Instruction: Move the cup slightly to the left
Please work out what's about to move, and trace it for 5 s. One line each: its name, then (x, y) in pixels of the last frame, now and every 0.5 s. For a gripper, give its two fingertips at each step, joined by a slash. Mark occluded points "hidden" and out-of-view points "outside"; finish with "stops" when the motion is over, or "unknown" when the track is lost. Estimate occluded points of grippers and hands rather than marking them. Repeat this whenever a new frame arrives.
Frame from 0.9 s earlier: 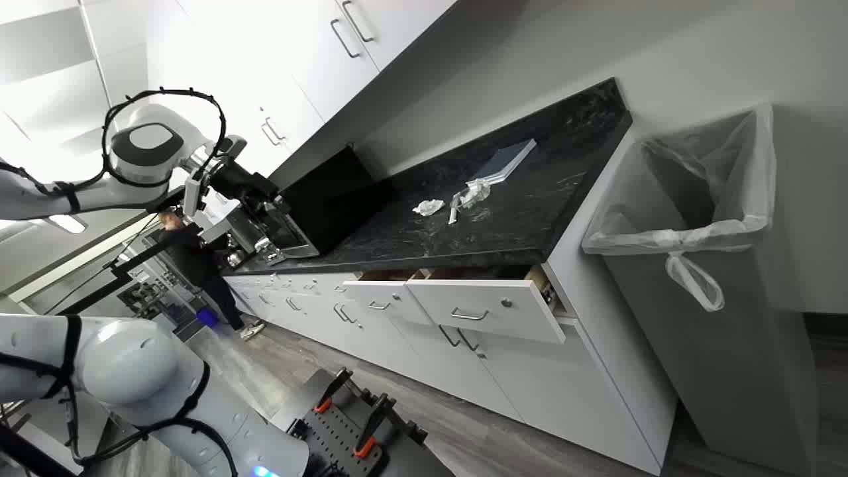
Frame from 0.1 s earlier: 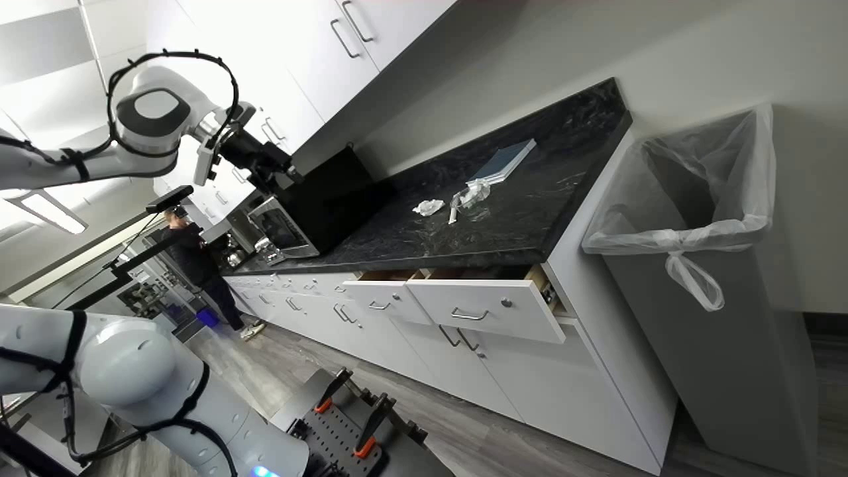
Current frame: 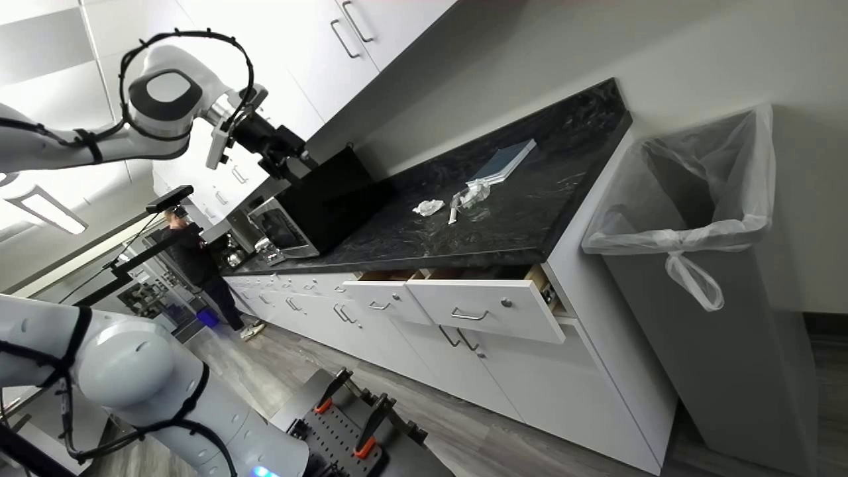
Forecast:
clear plastic cup: (473, 204) (473, 204) (473, 204) (473, 204) (473, 204) (473, 204) (473, 204) (471, 198) (413, 192) (377, 208) (377, 220)
gripper: (317, 167)/(303, 184) (358, 154)/(340, 171) (383, 158)/(366, 172) (439, 181)/(421, 190) (461, 185)/(443, 193) (468, 194)/(453, 200) (465, 198)/(461, 200) (462, 192)/(461, 193) (408, 185)/(408, 186) (364, 209)/(363, 210) (368, 225)/(367, 226)

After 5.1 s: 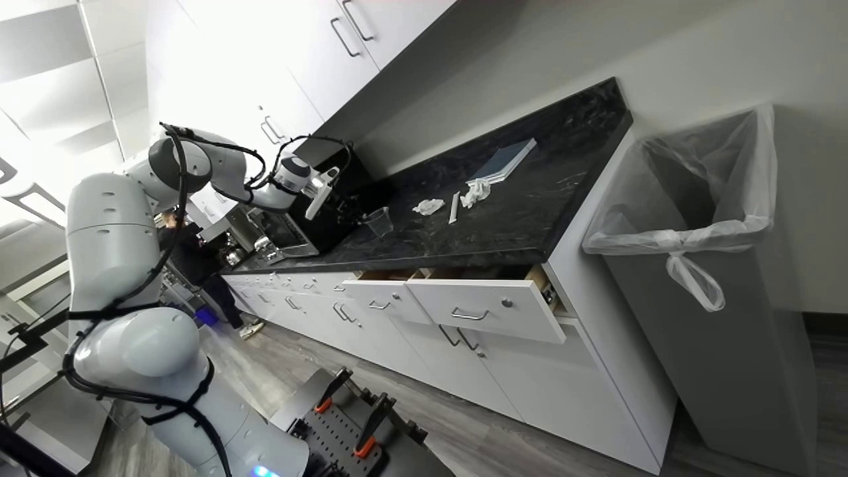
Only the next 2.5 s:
clear plastic cup: (379, 223) (383, 220) (388, 218) (393, 218) stops
gripper: (370, 224)/(369, 225) (374, 221)/(373, 222) (386, 225)/(385, 226) (394, 218)/(393, 219) (390, 217)/(384, 225) (365, 195)/(353, 211)

